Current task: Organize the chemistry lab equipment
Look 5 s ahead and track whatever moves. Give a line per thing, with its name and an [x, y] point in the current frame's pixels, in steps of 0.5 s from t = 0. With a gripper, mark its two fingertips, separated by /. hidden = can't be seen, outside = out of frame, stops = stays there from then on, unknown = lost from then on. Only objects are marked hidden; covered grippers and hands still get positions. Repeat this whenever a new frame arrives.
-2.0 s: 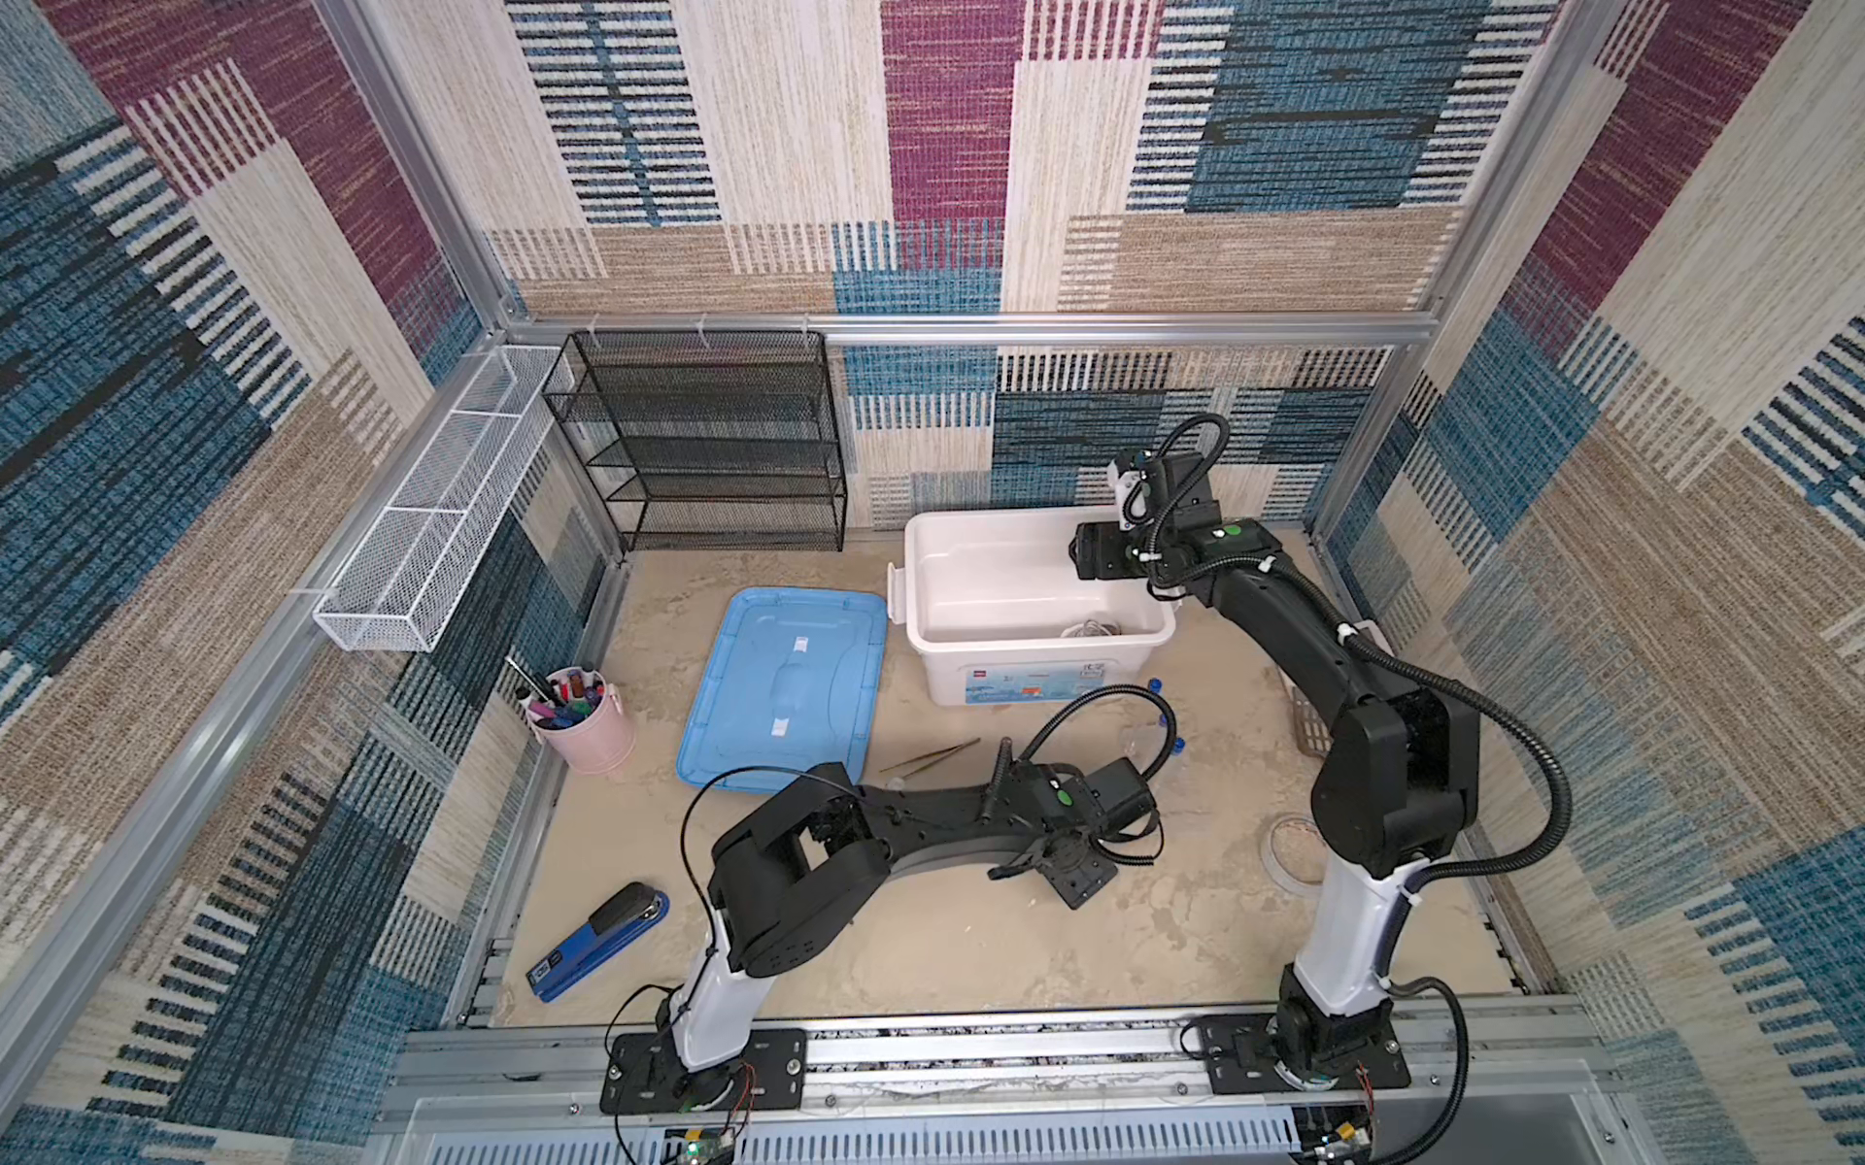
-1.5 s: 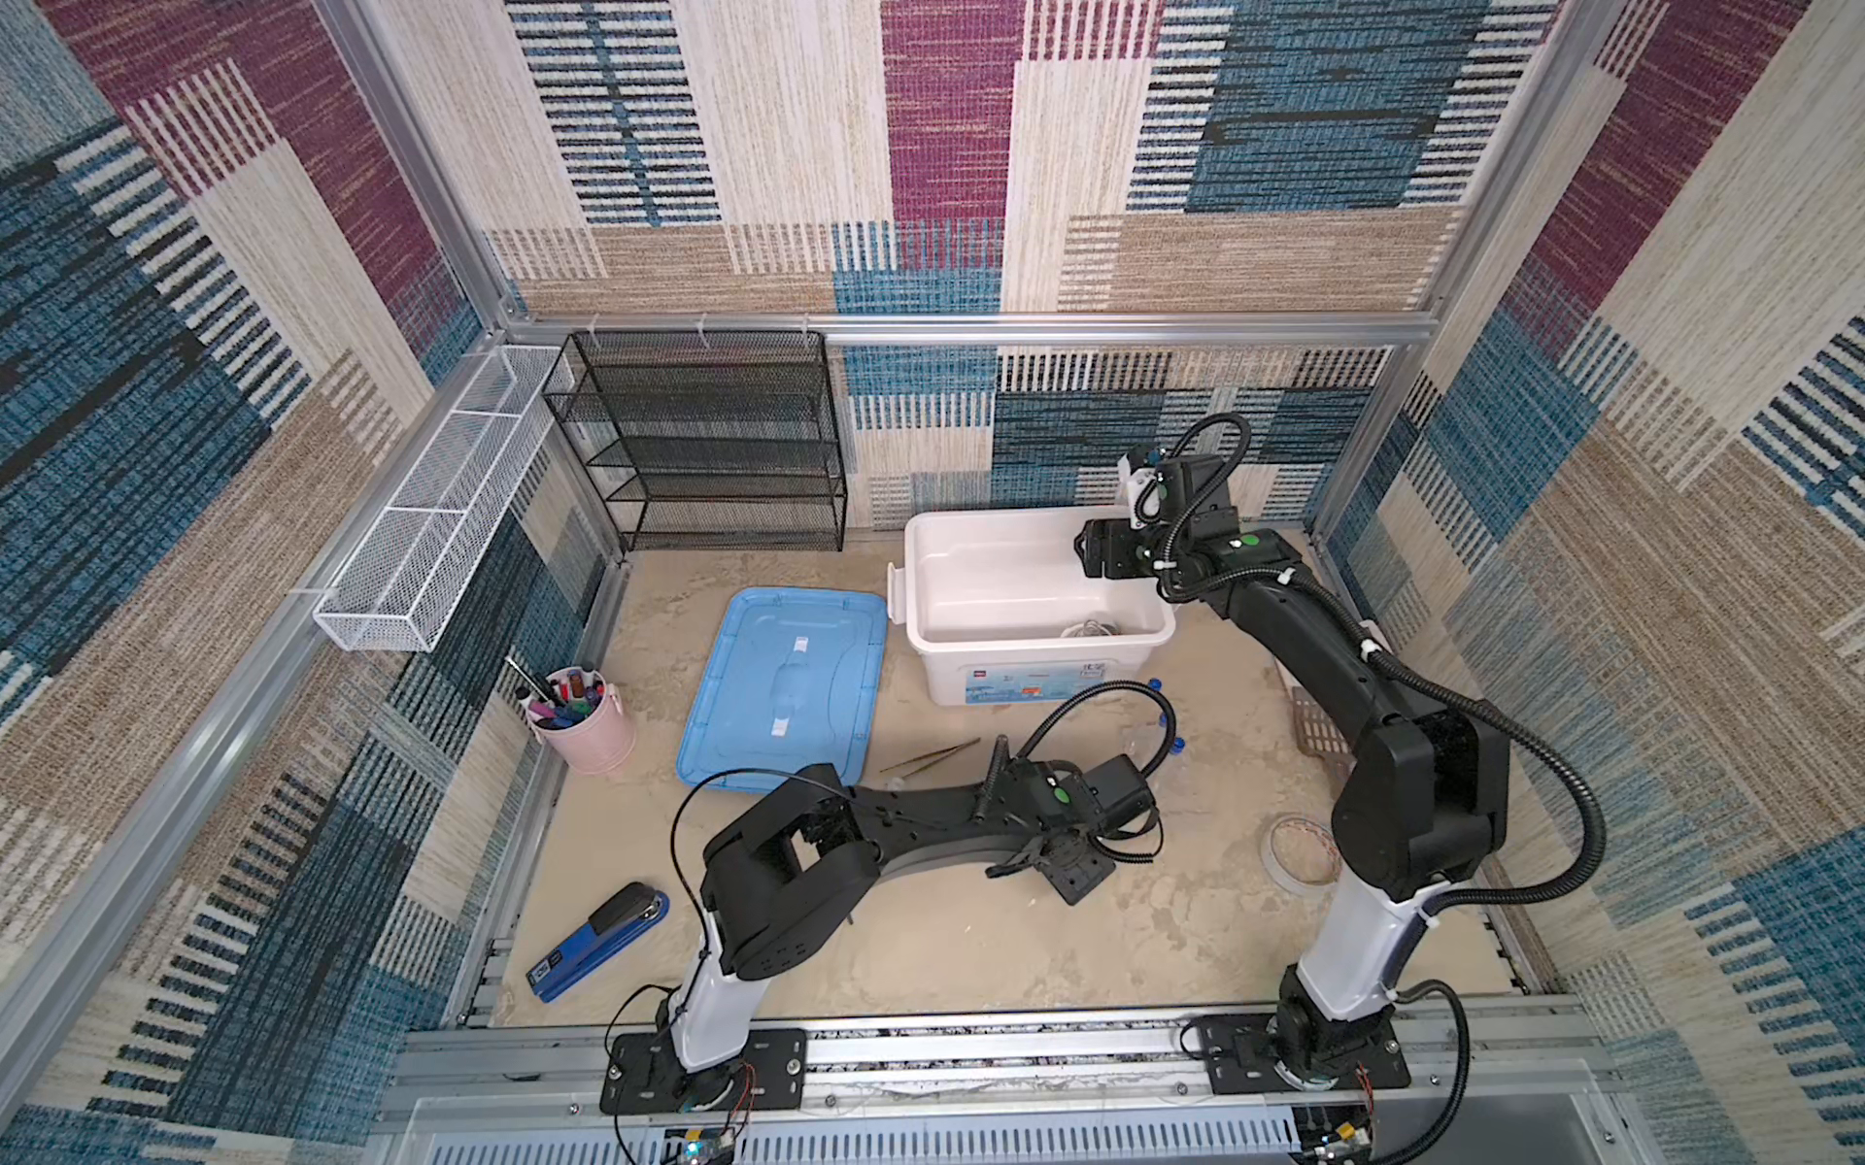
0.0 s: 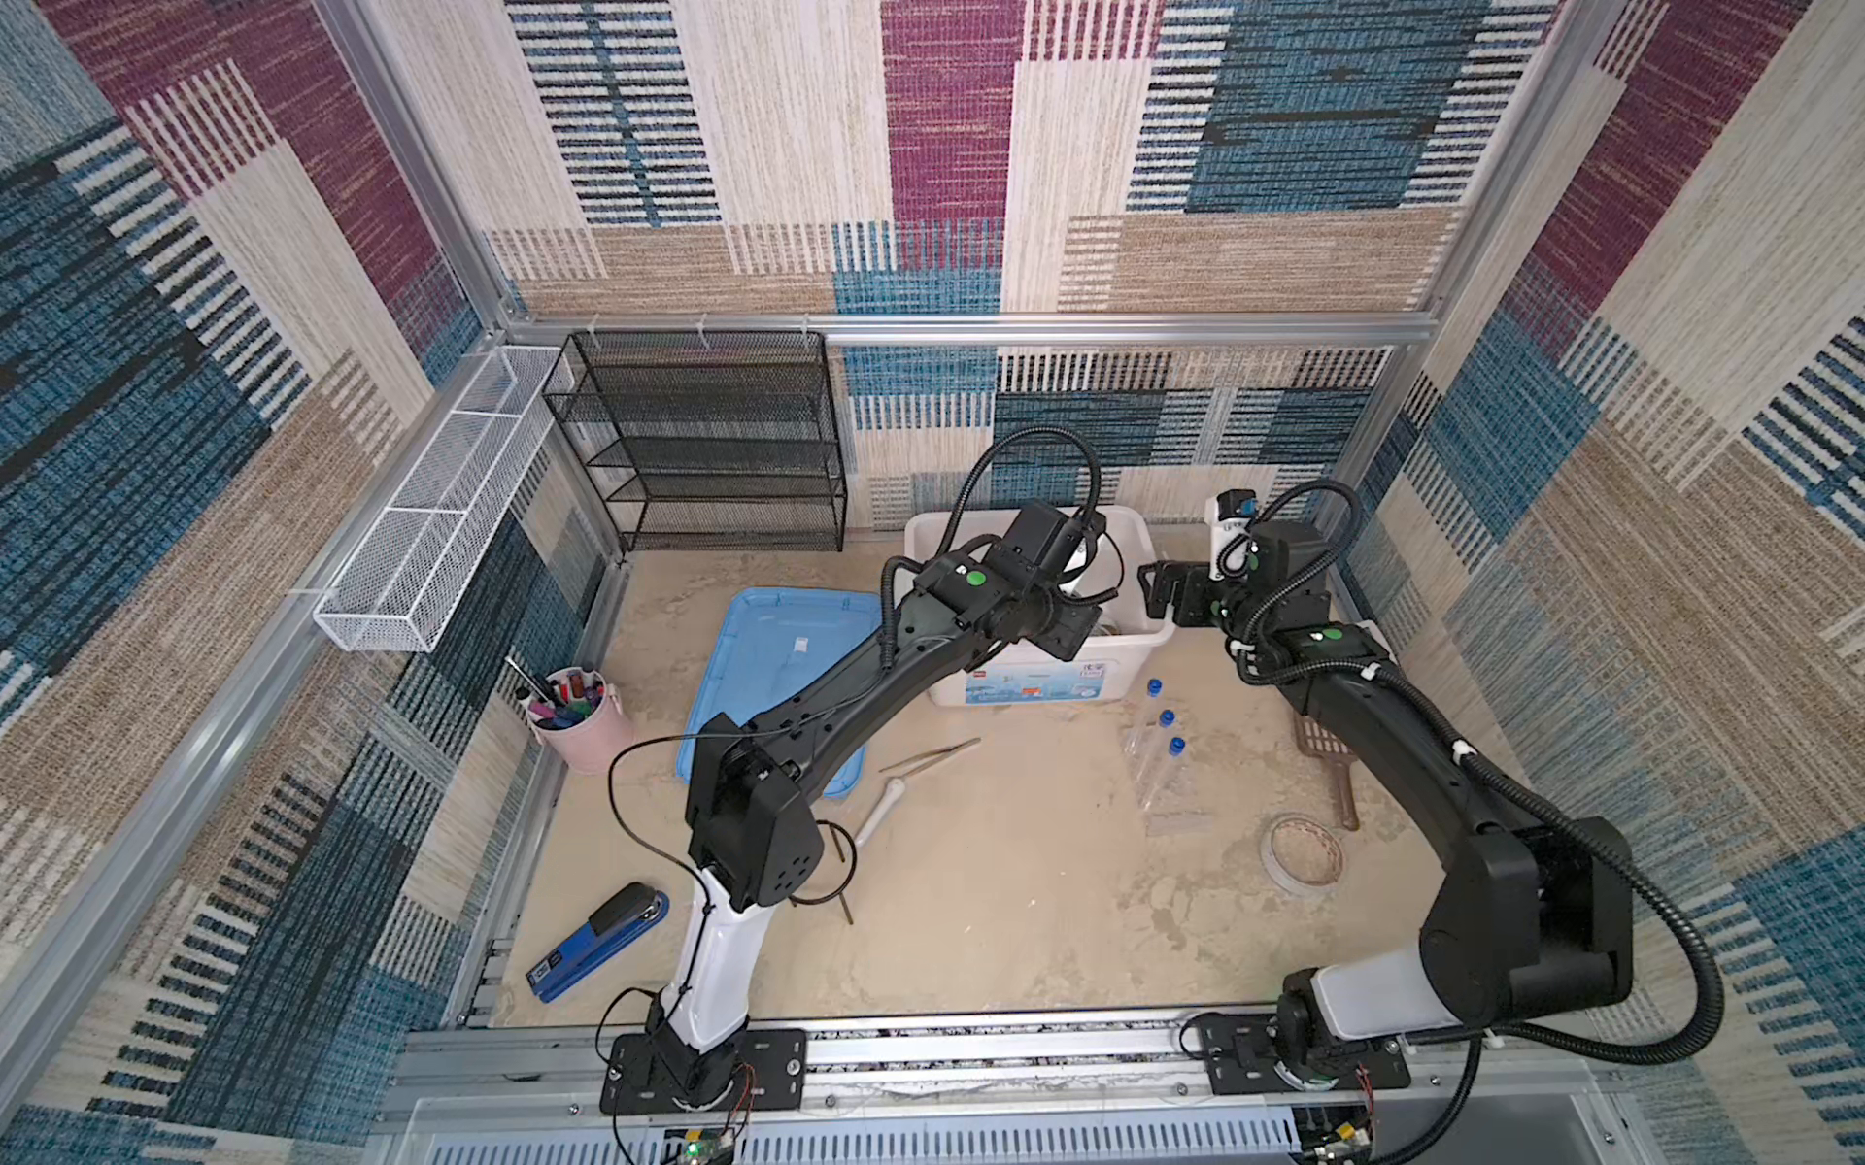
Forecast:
robot's left gripper: [1041, 597]/[1085, 624] [1032, 603]/[1073, 622] [1037, 617]/[1076, 632] [1037, 640]/[1076, 654] [1038, 653]/[1077, 668] [1036, 658]/[1074, 674] [1031, 661]/[1071, 678] [1031, 659]/[1079, 681] [1029, 623]/[1088, 651] [1013, 592]/[1078, 627] [921, 635]/[990, 664]

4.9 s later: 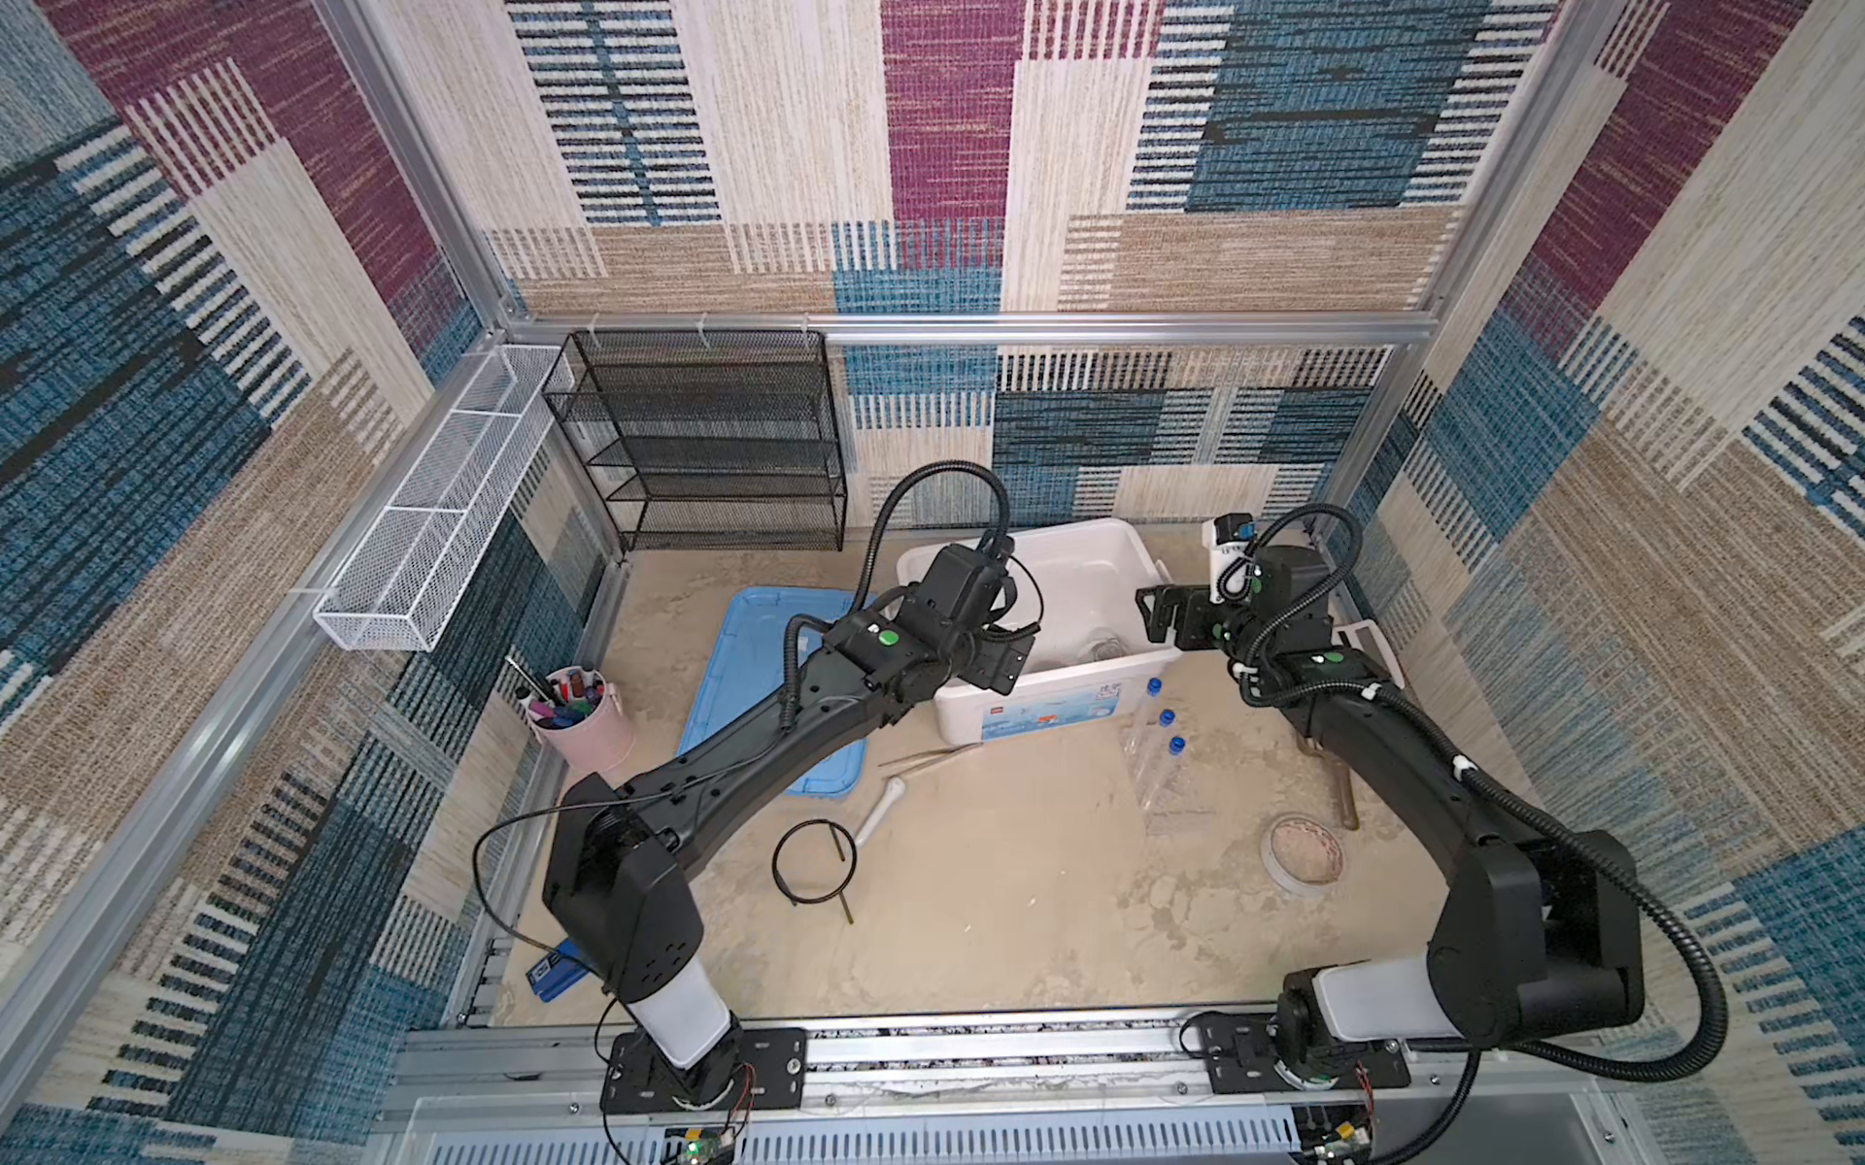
robot's left gripper: [942, 612]/[1014, 646] [881, 716]/[941, 736] [869, 781]/[920, 800] [879, 802]/[921, 820] [873, 808]/[913, 822] [896, 815]/[925, 825] [919, 825]/[933, 830] [947, 840]/[957, 844] [987, 751]/[997, 757] [1000, 618]/[1010, 625] [1034, 627]/[1043, 632]

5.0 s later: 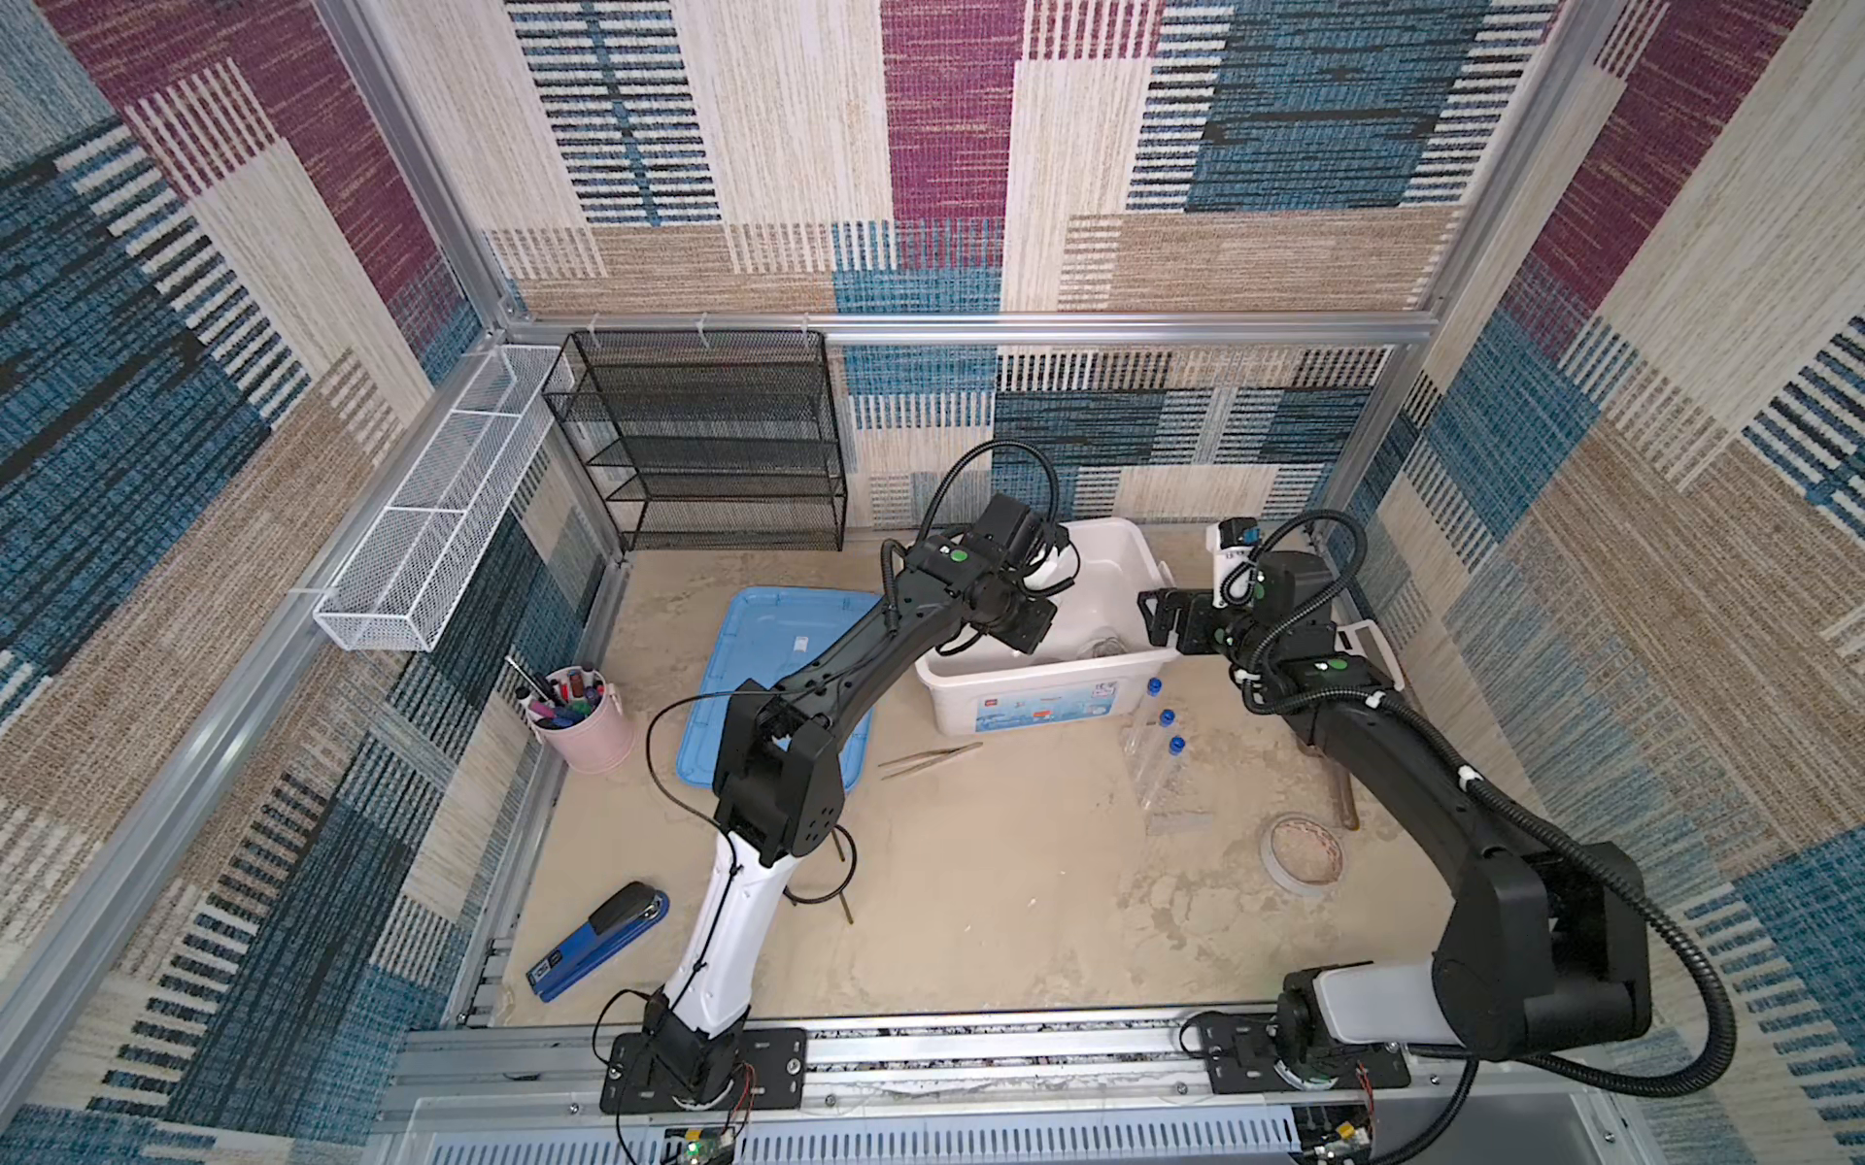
robot's left gripper: [1034, 627]/[1043, 632] [1033, 657]/[1042, 661] [1028, 666]/[1036, 670] [1022, 678]/[1029, 682] [1021, 678]/[1029, 682] [1017, 682]/[1031, 687] [1015, 681]/[1043, 692] [1018, 664]/[1057, 682] [1004, 631]/[1060, 659] [979, 581]/[1047, 614] [866, 617]/[941, 626]
robot's right gripper: [1141, 598]/[1208, 598] [1140, 600]/[1207, 599] [1139, 601]/[1206, 601] [1139, 603]/[1205, 602] [1139, 603]/[1205, 602] [1140, 602]/[1206, 602] [1140, 602]/[1207, 602] [1140, 601]/[1208, 601] [1144, 600]/[1213, 600] [1131, 608]/[1193, 596] [1046, 662]/[1095, 612]

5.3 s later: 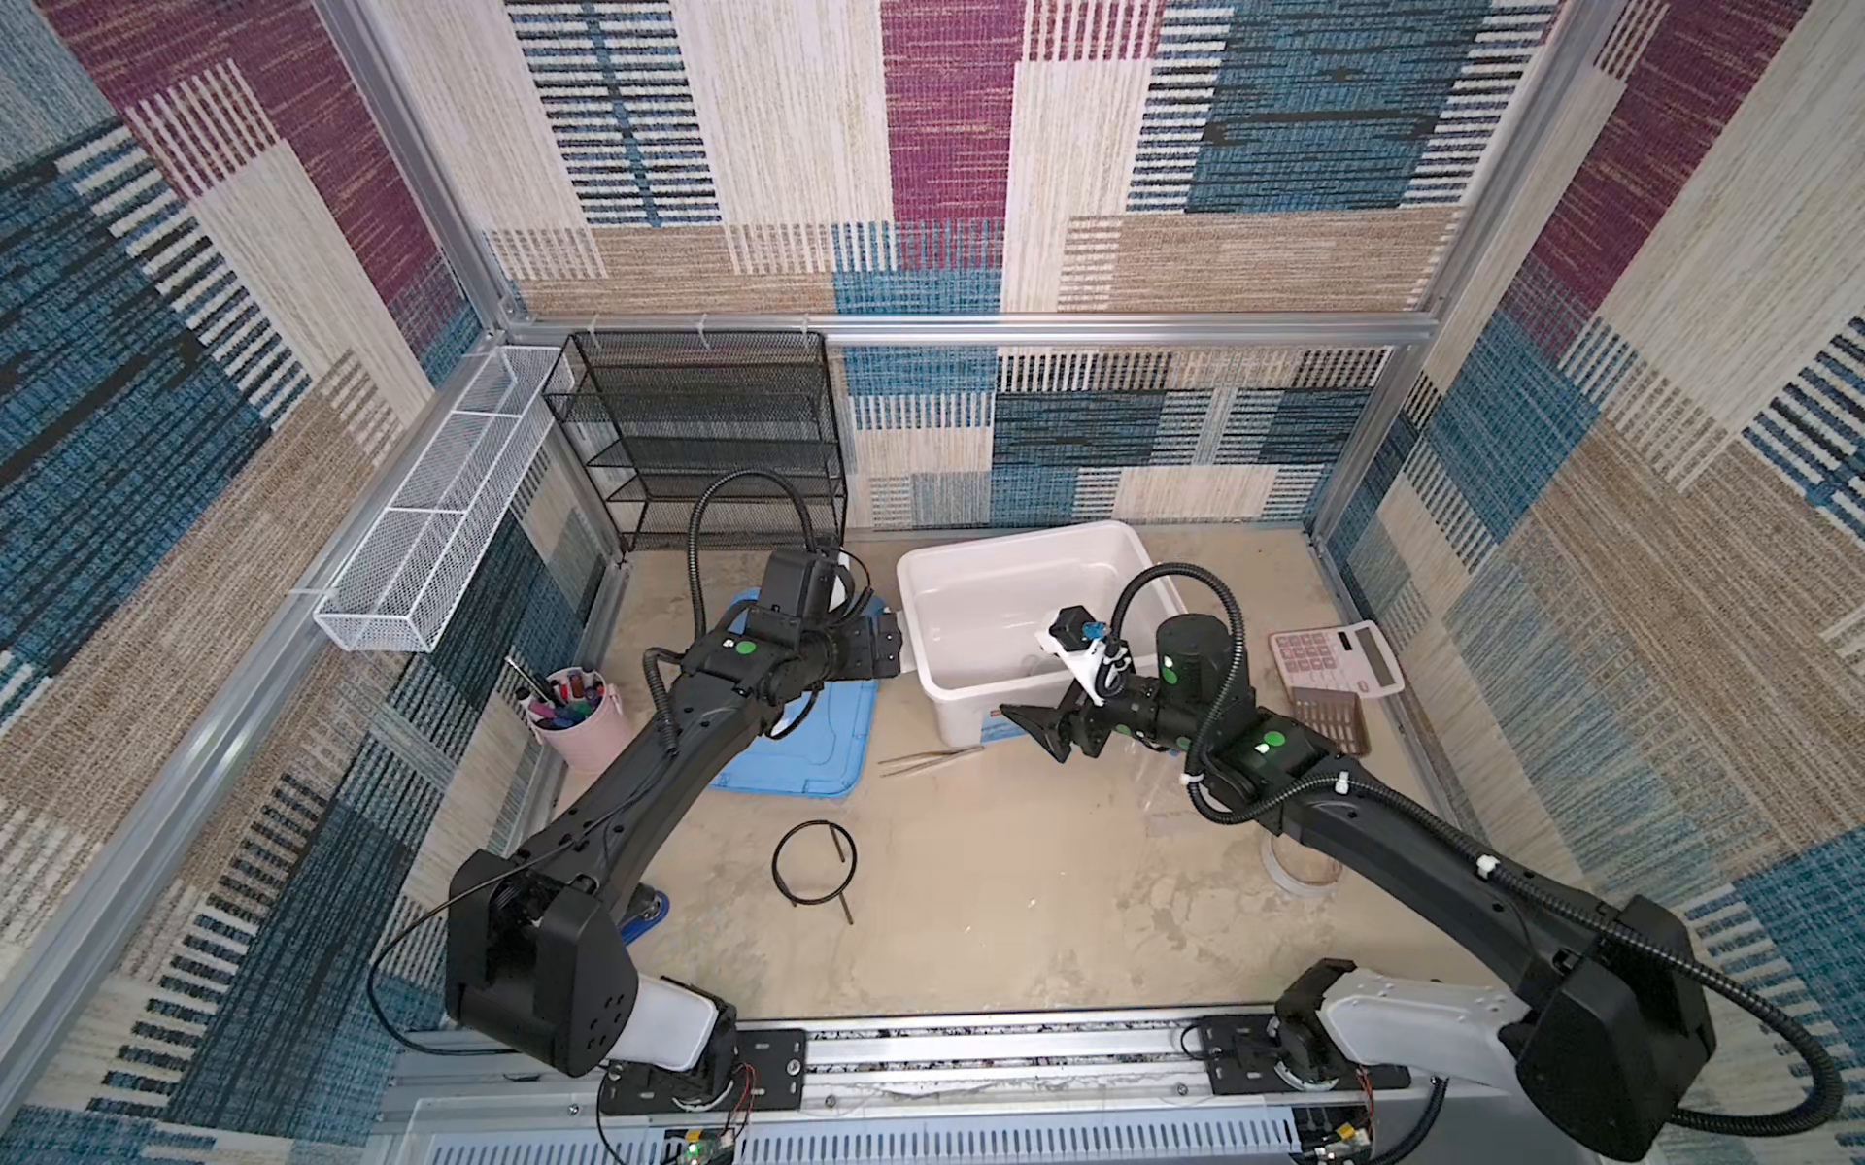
metal tweezers: [927, 757] [927, 757] [927, 757] [927, 757] [927, 757] [927, 761] [925, 769] [931, 756] [942, 723] [980, 629] [1016, 572]
robot's left gripper: [824, 642]/[897, 637] [784, 670]/[851, 649] [786, 688]/[852, 665] [781, 701]/[848, 679] [775, 712]/[842, 690] [770, 724]/[836, 701] [767, 728]/[833, 704] [766, 728]/[832, 703] [760, 728]/[827, 704] [737, 743]/[810, 720] [730, 765]/[810, 748]
robot's right gripper: [1002, 709]/[1039, 646] [934, 811]/[950, 744] [922, 821]/[938, 760] [920, 781]/[942, 726] [916, 777]/[935, 725] [918, 781]/[930, 738] [918, 784]/[923, 761] [928, 785]/[930, 776] [916, 743]/[918, 737] [964, 611]/[967, 606] [1019, 569]/[1021, 566]

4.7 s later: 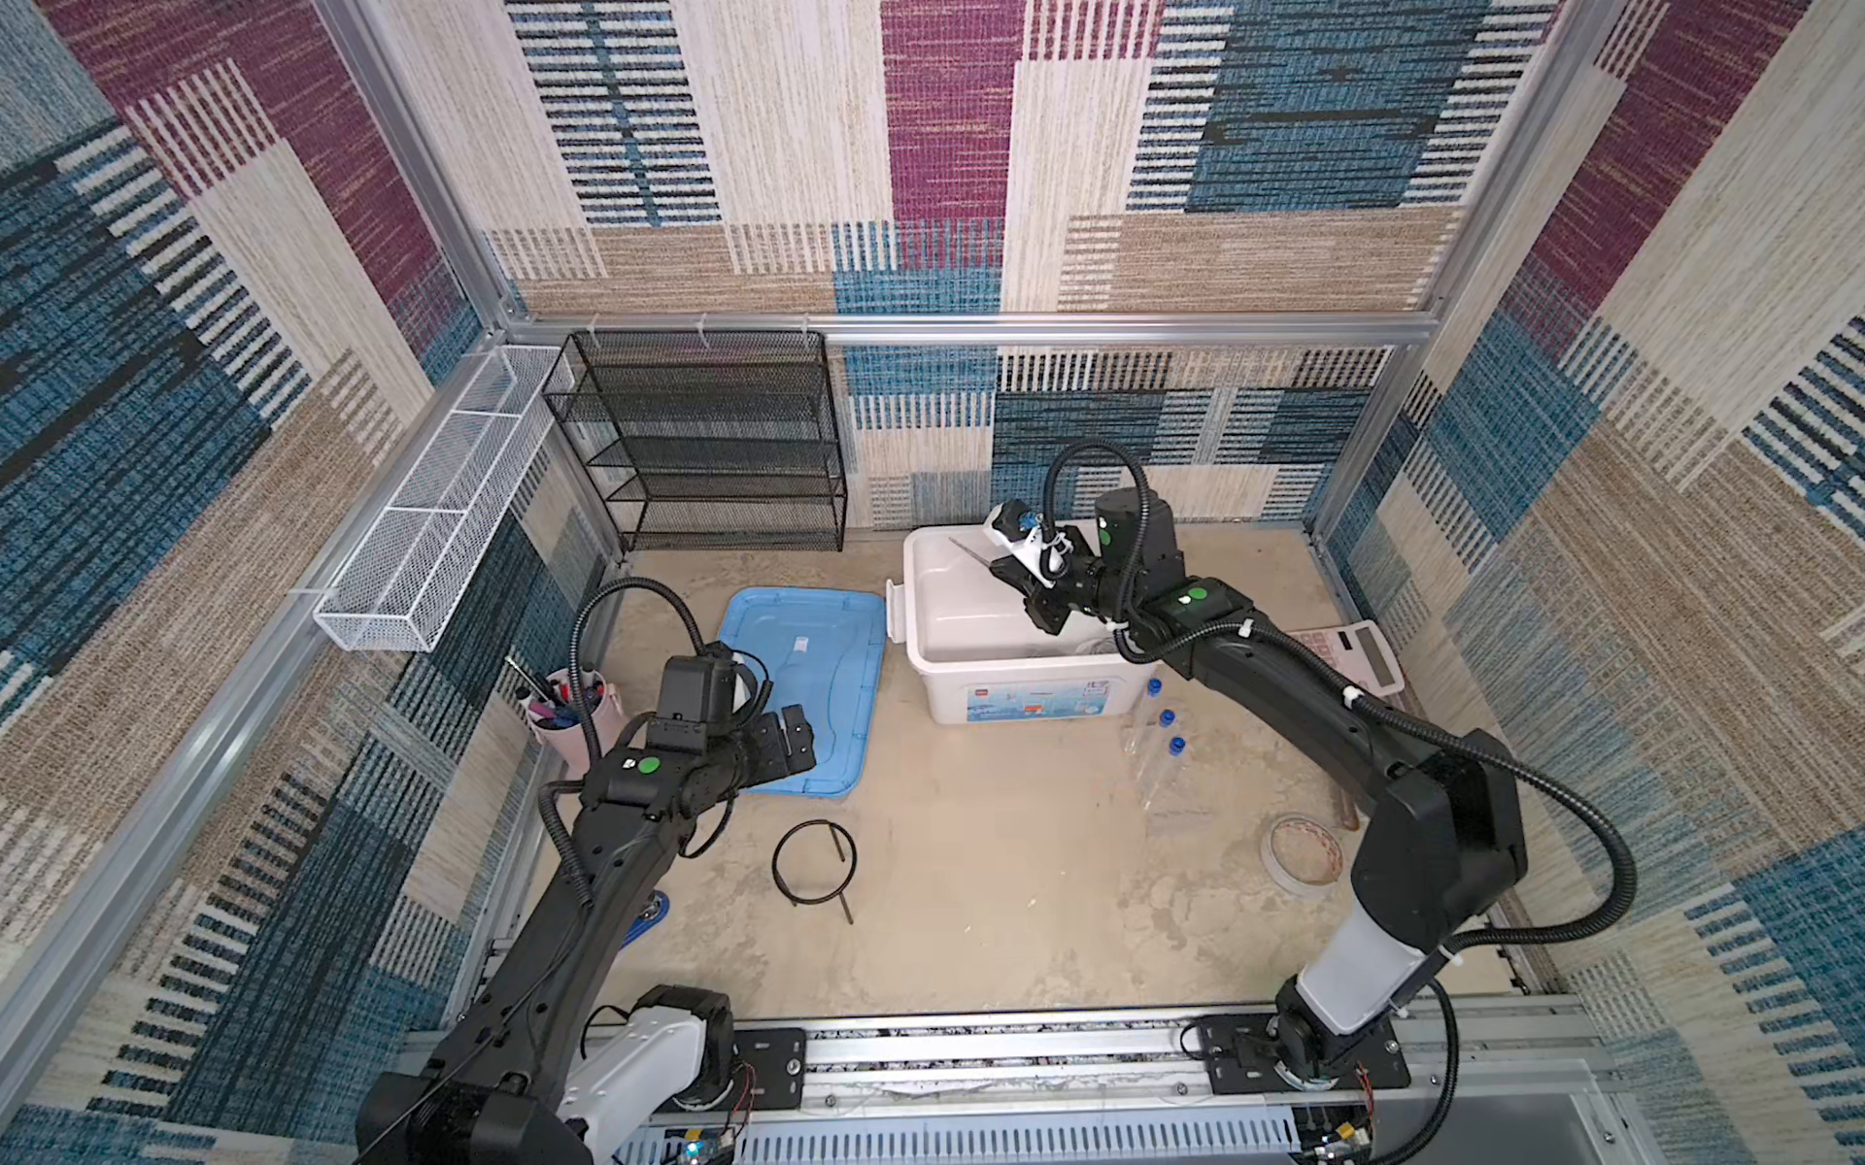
metal tweezers: [1002, 574] [1026, 571] [1032, 592] [1038, 606] [1041, 615] [1043, 620] stops
robot's left gripper: [733, 755]/[808, 733] [738, 778]/[820, 767] [736, 788]/[821, 785] [733, 797]/[819, 792] [733, 797]/[820, 792] [735, 798]/[821, 795] [732, 805]/[820, 801] [748, 825]/[834, 821] [765, 838]/[851, 838] [777, 846]/[863, 852] [775, 855]/[860, 863]
robot's right gripper: [995, 569]/[997, 565] [1018, 570]/[1020, 567] [1024, 589]/[1027, 587] [1032, 603]/[1034, 600] [1034, 614]/[1036, 611] [1035, 621]/[1037, 615] [1032, 626]/[1042, 609] [1027, 617]/[1049, 584] [1020, 595]/[1053, 557] [1017, 585]/[1059, 545] [1020, 586]/[1064, 546]

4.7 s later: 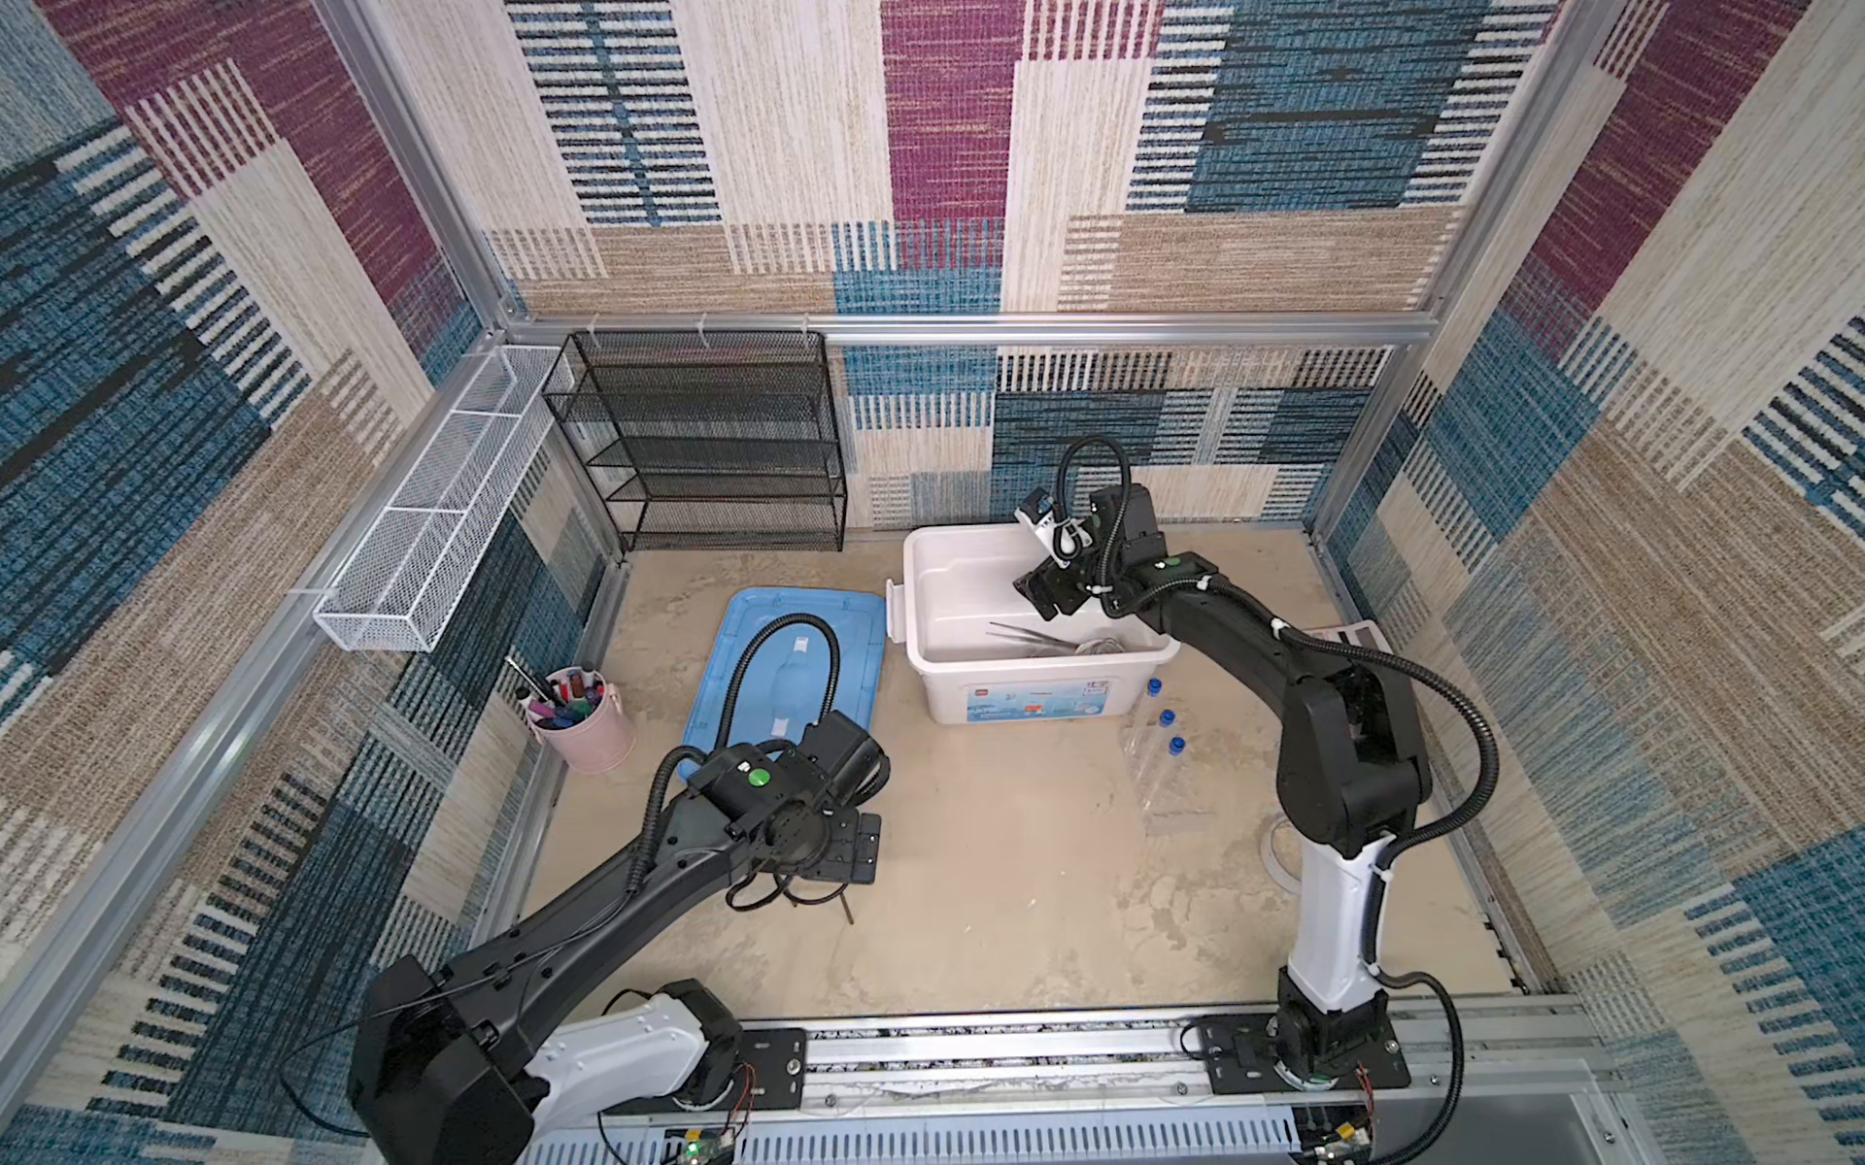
black metal support ring: [816, 862] [816, 862] [816, 862] [818, 858] [823, 850] [827, 843] [833, 792] [861, 710] [913, 623] [951, 572] [957, 580]
robot's left gripper: [776, 851]/[861, 857] [776, 858]/[861, 866] [776, 862]/[861, 870] [779, 864]/[858, 871] [781, 863]/[857, 870] [790, 847]/[866, 852] [805, 800]/[881, 806] [826, 706]/[904, 718] [884, 603]/[958, 620] [933, 554]/[1000, 572] [935, 574]/[994, 597]
robot's right gripper: [1018, 584]/[1061, 543] [1021, 587]/[1064, 547] [1021, 589]/[1064, 548] [1021, 589]/[1065, 548] [1022, 587]/[1066, 546] [1018, 586]/[1063, 545] [1030, 579]/[1077, 542] [1043, 565]/[1092, 534] [1055, 568]/[1106, 540] stops

